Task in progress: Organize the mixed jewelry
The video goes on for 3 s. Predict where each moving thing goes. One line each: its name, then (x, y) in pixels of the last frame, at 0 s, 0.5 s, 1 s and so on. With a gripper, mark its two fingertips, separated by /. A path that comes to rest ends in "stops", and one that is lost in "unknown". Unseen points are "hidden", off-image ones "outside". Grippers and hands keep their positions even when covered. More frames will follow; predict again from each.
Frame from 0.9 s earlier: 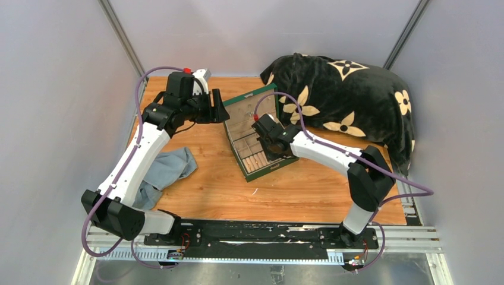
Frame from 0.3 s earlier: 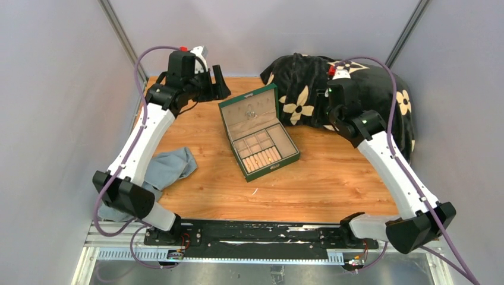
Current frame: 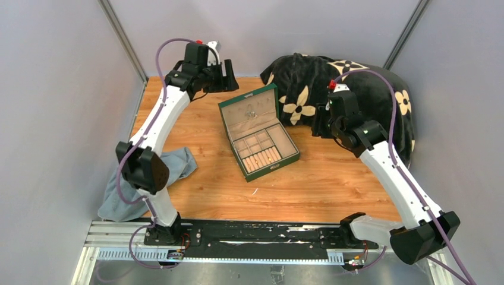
green jewelry box: (258, 134) (263, 143) (265, 149) stops
robot's left gripper: (221, 88)/(238, 86) (250, 126)/(263, 130) (260, 137)/(271, 142) (271, 149)/(282, 155) (247, 108)/(267, 116) (184, 101)/(209, 98) (182, 102)/(208, 98)
robot's right gripper: (313, 127)/(324, 128) (316, 132)/(327, 133) (310, 133)/(320, 133) (312, 132)/(322, 133) (317, 130)/(329, 131) (359, 108)/(388, 118) (361, 111)/(390, 122)

